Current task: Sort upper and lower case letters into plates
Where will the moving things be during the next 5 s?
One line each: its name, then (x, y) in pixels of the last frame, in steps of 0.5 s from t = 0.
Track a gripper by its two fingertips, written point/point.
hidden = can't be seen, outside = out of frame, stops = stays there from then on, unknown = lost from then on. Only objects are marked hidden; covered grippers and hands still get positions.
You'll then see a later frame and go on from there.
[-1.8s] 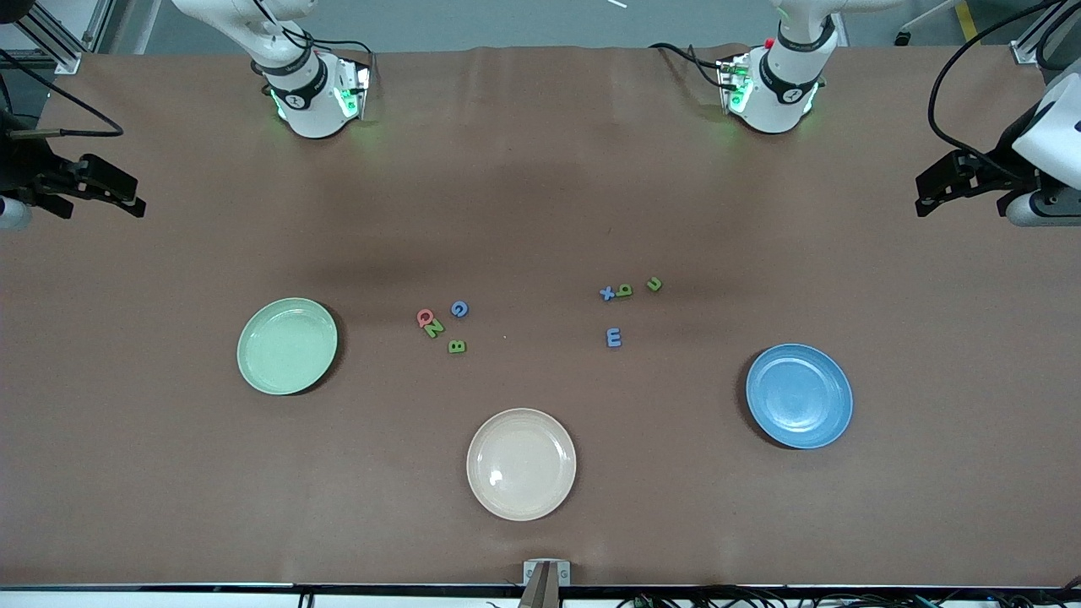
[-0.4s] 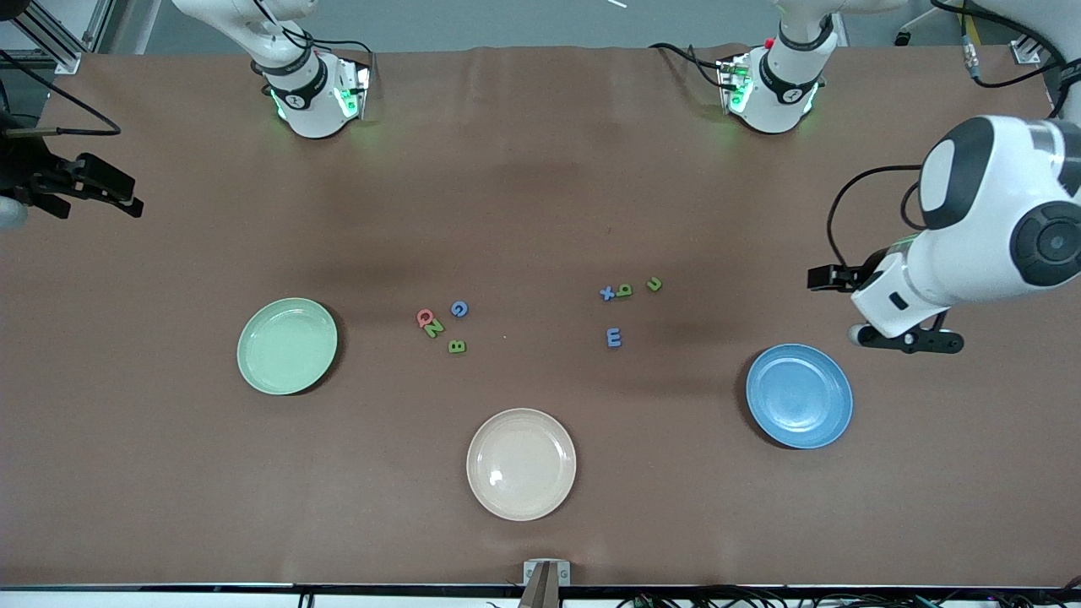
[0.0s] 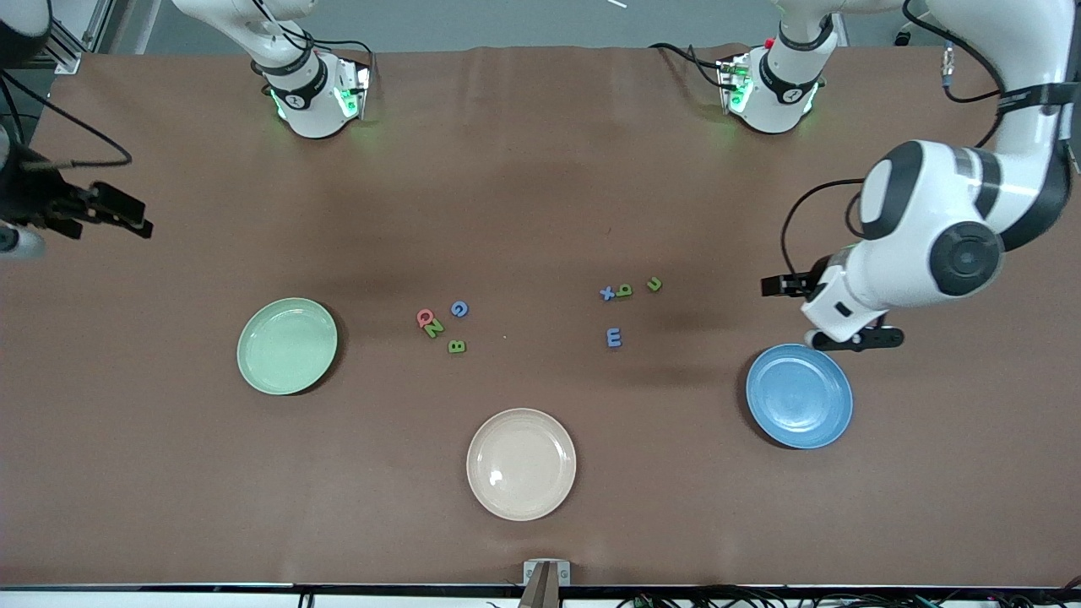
robot's left gripper: (769, 291)/(821, 288) (721, 292)/(766, 283) (675, 292)/(712, 277) (645, 290)/(674, 273) (641, 290)/(664, 275) (645, 289)/(665, 275) (646, 288)/(664, 275) (648, 287)/(658, 281) (672, 308)/(681, 301) (776, 360)/(788, 354) (809, 385)/(826, 379)
robot's right gripper: (88, 233)/(150, 233) (156, 290)/(208, 292) (272, 329)/(319, 336) (372, 349)/(417, 357) (406, 351)/(449, 356) (426, 350)/(467, 356) (436, 346)/(474, 352) (440, 346)/(474, 351) (445, 346)/(473, 351) (451, 346)/(469, 349) (409, 355)/(426, 358)

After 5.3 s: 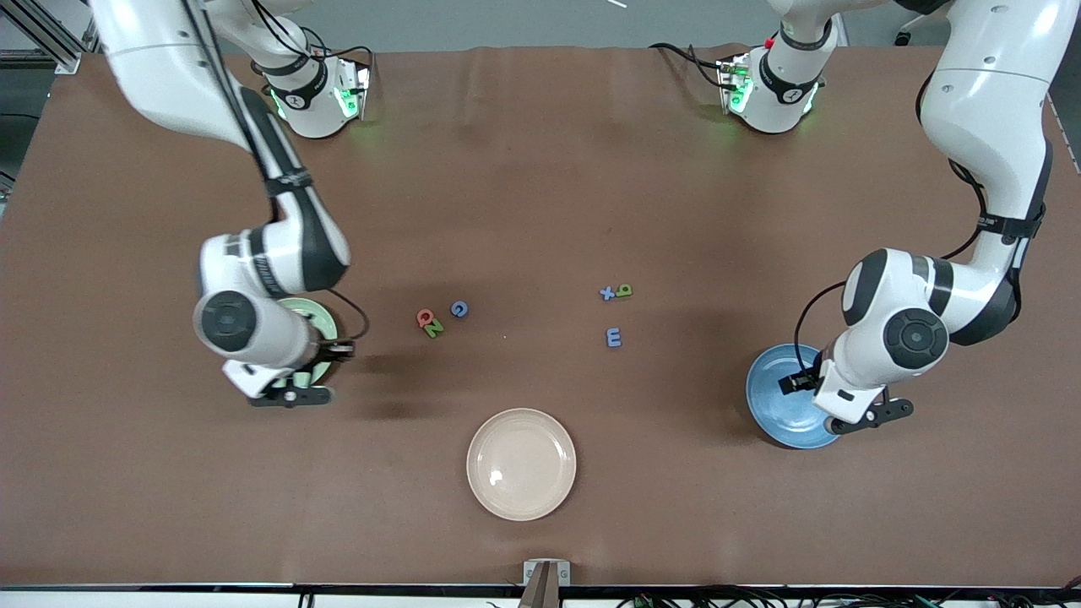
robot's left gripper: (792, 387)/(831, 375) (736, 365)/(779, 345) (693, 343)/(727, 316) (654, 326)/(681, 299) (635, 312)/(658, 284) (626, 304)/(645, 278) (621, 301)/(637, 277) (620, 300)/(634, 278) (621, 298)/(630, 285) (638, 315)/(644, 305) (706, 353)/(716, 344)
robot's right gripper: (326, 354)/(345, 354) (275, 332)/(293, 331) (294, 319)/(313, 318) (293, 326)/(336, 327) (358, 327)/(401, 335) (398, 338)/(441, 340) (412, 339)/(454, 329) stops

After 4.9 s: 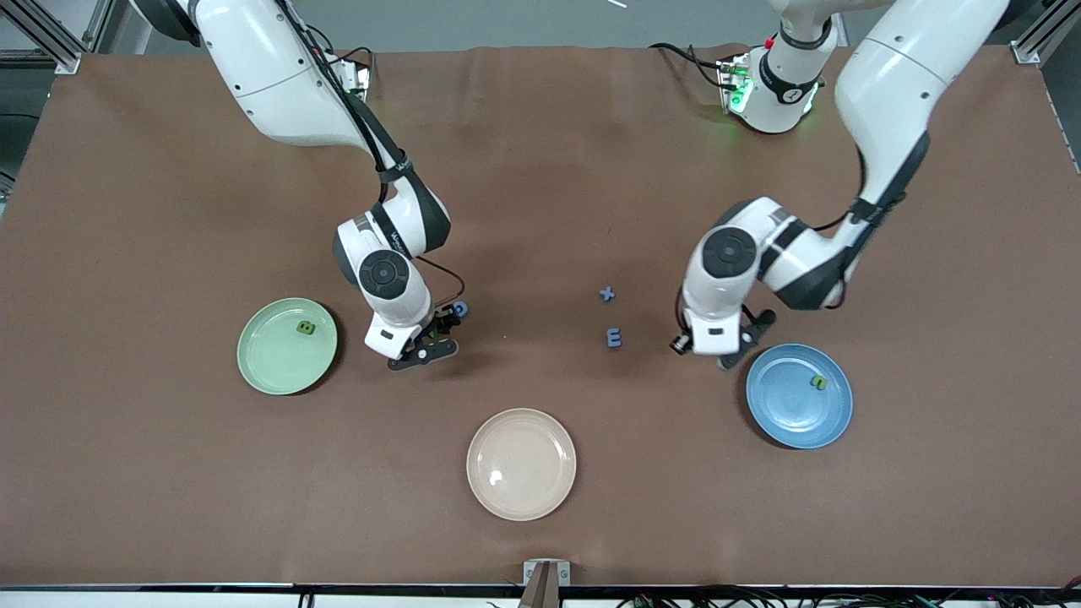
robot's left gripper: (690, 346)/(699, 336) (762, 372)/(774, 364) (789, 376)/(807, 366) (764, 382)/(805, 362) (694, 367)/(739, 354) (628, 346)/(668, 339) (607, 337)/(641, 331) (601, 336)/(629, 329) (609, 338)/(621, 335) (661, 368)/(673, 364) (760, 387)/(773, 384)
robot's right gripper: (412, 338)/(449, 327) (417, 338)/(441, 331) (418, 338)/(433, 334) (394, 347)/(409, 342) (294, 348)/(309, 343) (253, 350)/(269, 345) (264, 345)/(279, 339) (260, 344)/(301, 330) (339, 330)/(383, 327) (379, 322)/(420, 325) (396, 318)/(429, 325)

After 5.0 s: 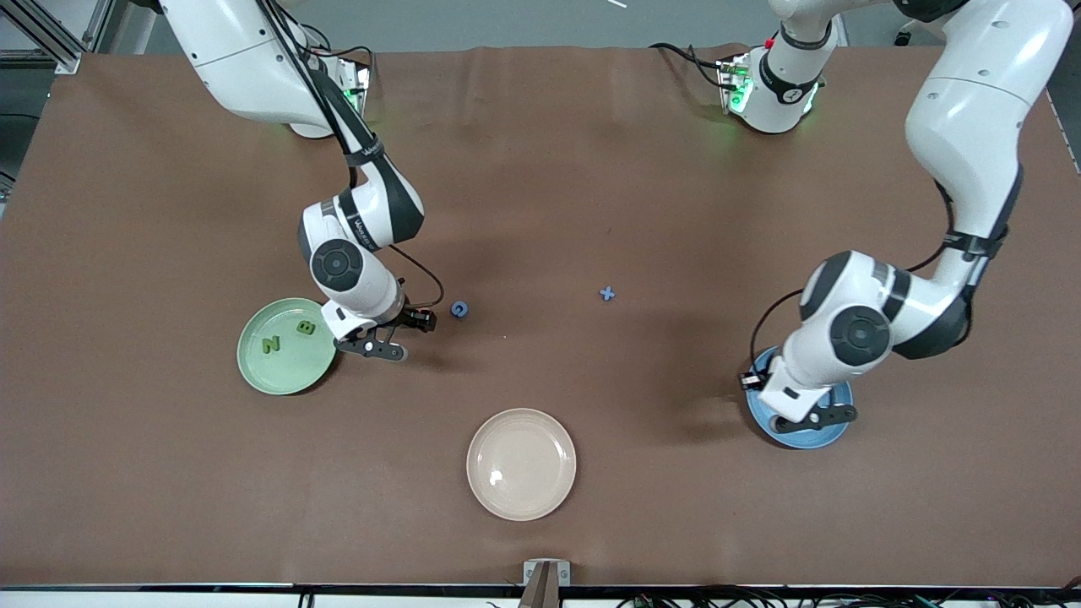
robot's left gripper: (755, 386)/(768, 383) (780, 387)/(809, 383) (709, 358)/(755, 353) (633, 317)/(676, 306) (599, 301)/(637, 283) (598, 301)/(626, 283) (596, 300)/(620, 285) (602, 299)/(612, 292) (641, 349)/(652, 343) (729, 385)/(742, 381) (772, 388)/(785, 385)
robot's right gripper: (395, 318)/(428, 325) (409, 311)/(440, 319) (410, 311)/(439, 319) (422, 312)/(436, 315) (414, 314)/(430, 317) (338, 333)/(355, 335) (298, 341)/(314, 341) (309, 342)/(325, 341) (302, 341)/(331, 340) (343, 333)/(386, 338) (423, 312)/(462, 325)

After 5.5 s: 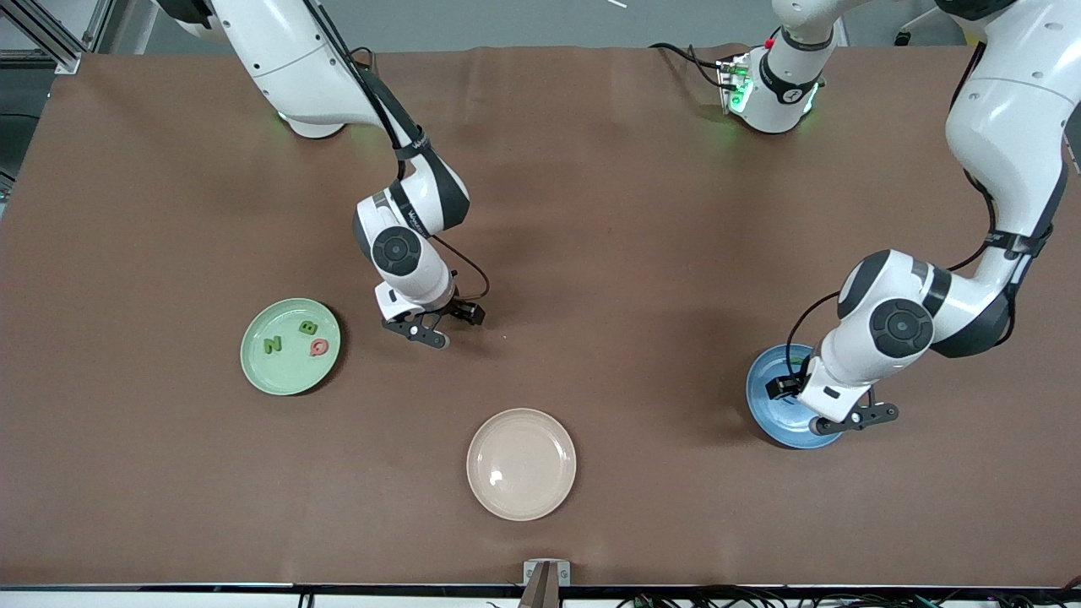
robot's left gripper: (780, 395)/(821, 386) (831, 379)/(882, 359) (889, 312)/(950, 285) (886, 276)/(952, 251) (888, 273)/(952, 251) (891, 261)/(962, 253) (916, 242)/(986, 237) (936, 217)/(1007, 209) (907, 193)/(977, 187) (894, 187)/(964, 183) (894, 188)/(965, 183)
robot's right gripper: (439, 303)/(477, 318) (455, 305)/(478, 314) (460, 306)/(476, 312) (405, 327)/(420, 332) (289, 344)/(305, 345) (268, 354)/(285, 354) (278, 357)/(294, 357) (275, 358)/(305, 357) (243, 350)/(290, 349) (147, 328)/(199, 331) (97, 328)/(155, 331)

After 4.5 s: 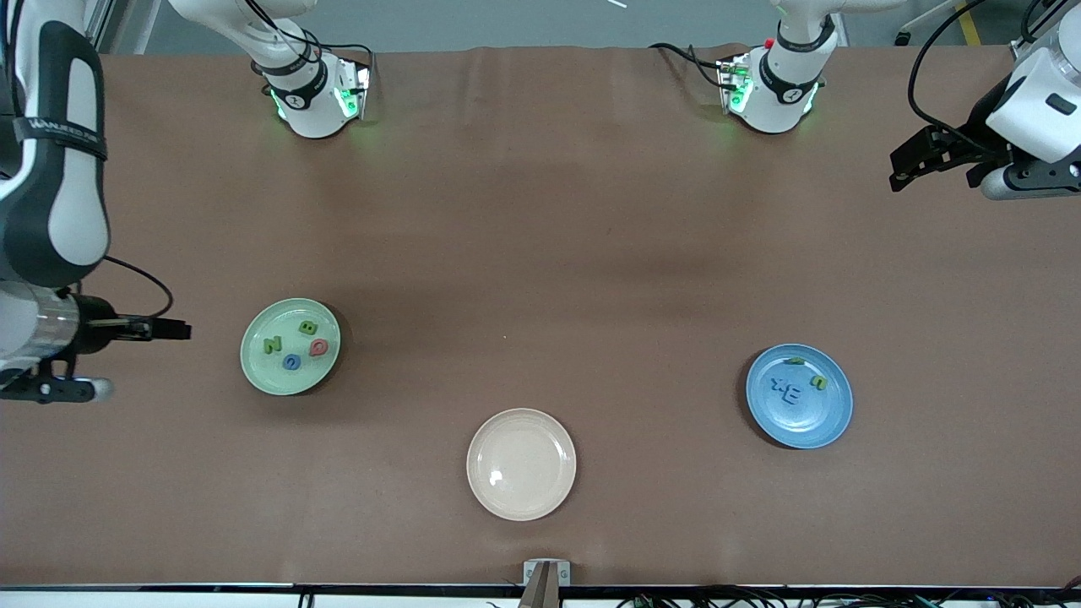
robot's right gripper: (138, 327)/(191, 330) (92, 329)/(151, 332) (63, 322)/(121, 328) (75, 319)/(135, 323) (63, 292)/(124, 293) (46, 255)/(108, 255) (61, 254)/(123, 252) (60, 251)/(124, 248) (49, 228)/(114, 225) (40, 219)/(107, 216) (49, 222)/(115, 219)

